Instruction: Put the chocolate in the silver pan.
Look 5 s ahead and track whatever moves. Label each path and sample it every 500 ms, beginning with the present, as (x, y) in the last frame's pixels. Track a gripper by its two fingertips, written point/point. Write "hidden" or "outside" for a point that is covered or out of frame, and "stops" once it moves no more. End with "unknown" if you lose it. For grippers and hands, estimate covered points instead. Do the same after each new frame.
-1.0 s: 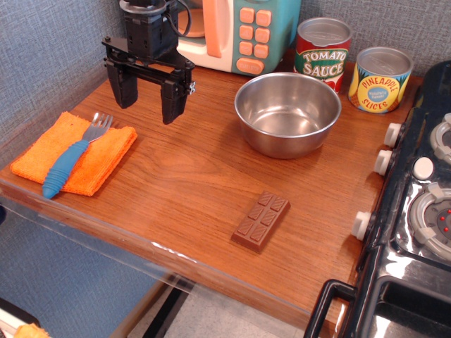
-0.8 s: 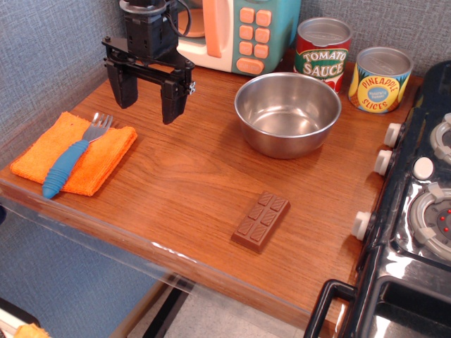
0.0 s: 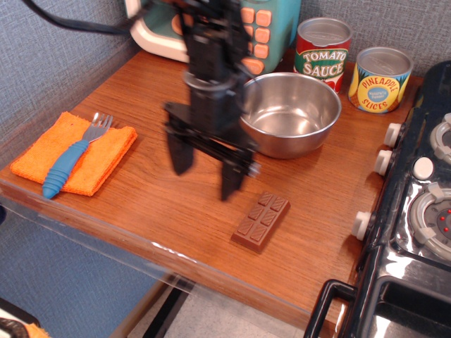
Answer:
brown chocolate bar: (261, 221) (261, 221) (262, 223) (264, 226) (266, 226) (264, 167) (275, 93) (288, 109) (288, 127) stops
black robot gripper: (181, 173)/(228, 198) (227, 203)/(275, 237) (240, 218)/(287, 248) (244, 223)/(280, 248) (246, 225)/(277, 246) (246, 167)/(278, 184) (256, 96)/(289, 108) (269, 113)/(300, 127) (257, 127)/(300, 142) (236, 119)/(280, 138) (215, 111)/(261, 133)

